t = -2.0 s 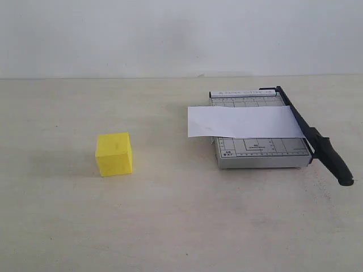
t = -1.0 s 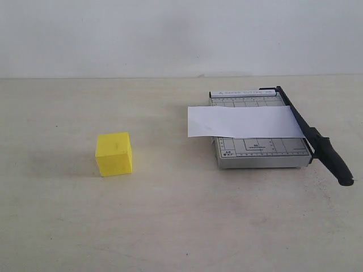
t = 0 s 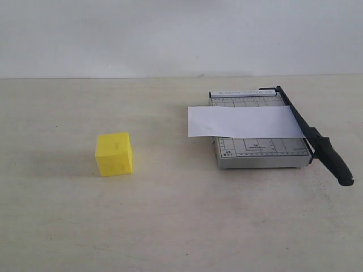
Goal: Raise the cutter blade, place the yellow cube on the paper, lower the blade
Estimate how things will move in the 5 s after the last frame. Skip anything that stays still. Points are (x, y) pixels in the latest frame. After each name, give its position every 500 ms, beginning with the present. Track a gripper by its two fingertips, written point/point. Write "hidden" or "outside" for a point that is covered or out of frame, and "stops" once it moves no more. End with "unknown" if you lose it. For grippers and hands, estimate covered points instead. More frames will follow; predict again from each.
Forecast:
black cutter blade arm: (315, 138) (315, 138) (315, 138) (315, 138) (315, 138) (315, 138) (321, 118) (324, 101) (325, 97) stops
robot's right gripper: outside (343, 172)/(361, 175) (339, 137)/outside (324, 151)/(357, 152) (325, 155)/(358, 155) (331, 163)/(344, 164) (337, 139)/(350, 139) (354, 93)/outside outside outside outside

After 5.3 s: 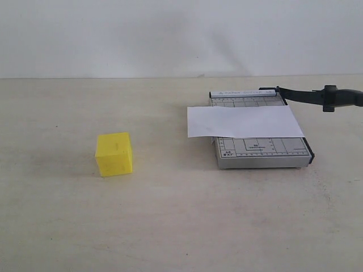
white paper strip: (244, 122) (244, 122) (244, 122) (244, 122) (244, 122) (244, 122) (245, 122) (251, 122) (262, 123) (263, 124) (264, 121)
robot's left gripper: outside outside (13, 79)/(15, 79) (80, 83)/(82, 83) (217, 90)/(219, 90) (272, 141)/(274, 142) (274, 135)/(276, 135) (279, 142)/(281, 143) (292, 145)/(294, 146) (292, 140)/(294, 141) (290, 142)/(292, 143)

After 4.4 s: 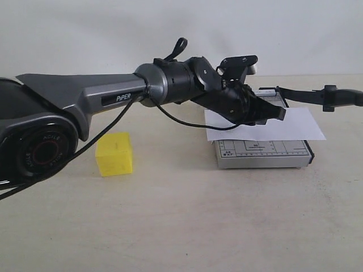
robot's left gripper: (293, 140)/(295, 141) (291, 143)/(293, 143) (306, 82)/(308, 82) (213, 109)/(215, 109) (76, 50)/(79, 50) (30, 73)/(31, 75) (95, 106)/(98, 106) (117, 129)/(119, 129) (114, 129)/(162, 126) (122, 152)/(164, 151) (114, 166)/(144, 167)

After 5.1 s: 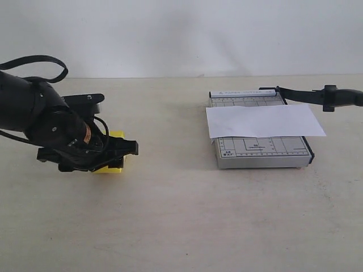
yellow cube: (108, 152) (123, 117) (215, 90) (235, 103) (236, 108) (239, 104) (221, 44) (242, 93) (251, 113) (250, 115) (252, 118)
white paper strip: (264, 121) (264, 121) (264, 121) (265, 120) (266, 120) (268, 121) (268, 121) (269, 120) (269, 119) (269, 121) (271, 125)
robot's left gripper: (114, 163)/(145, 164) (130, 134)/(160, 141) (233, 98)/(258, 108) (243, 124)/(264, 138) (243, 124)/(265, 138) (246, 120)/(269, 133) (234, 68)/(263, 78) (254, 135)/(278, 151) (253, 136)/(278, 153) (252, 139)/(276, 156) (255, 144)/(279, 160)

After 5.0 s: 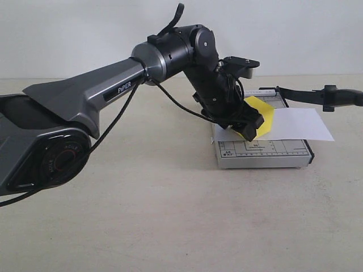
robot's left gripper: (255, 144)/(279, 160) (252, 143)/(289, 167) (246, 111)/(285, 136) (217, 46)/(255, 75) (224, 51)/(266, 75) (224, 55)/(267, 74) (229, 59)/(231, 60) outside outside outside (26, 98)/(29, 99)

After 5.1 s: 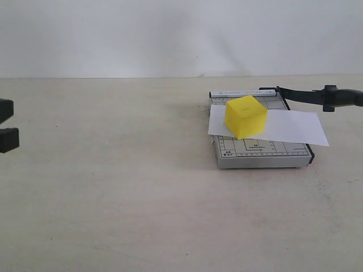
black cutter blade arm: (325, 97) (325, 97) (325, 97) (325, 98) (325, 102) (323, 111) (321, 121) (318, 130) (316, 135) (314, 140) (313, 142)
robot's left gripper: (41, 111)/(44, 112) outside outside outside stops
robot's right gripper: outside outside outside (343, 82)/(362, 87) (341, 99)/(341, 99) (343, 83)/(356, 85) (339, 101)/(351, 103) (327, 139)/(337, 142) (323, 148)/(334, 150) (318, 158)/(328, 160) (307, 171)/(328, 175)

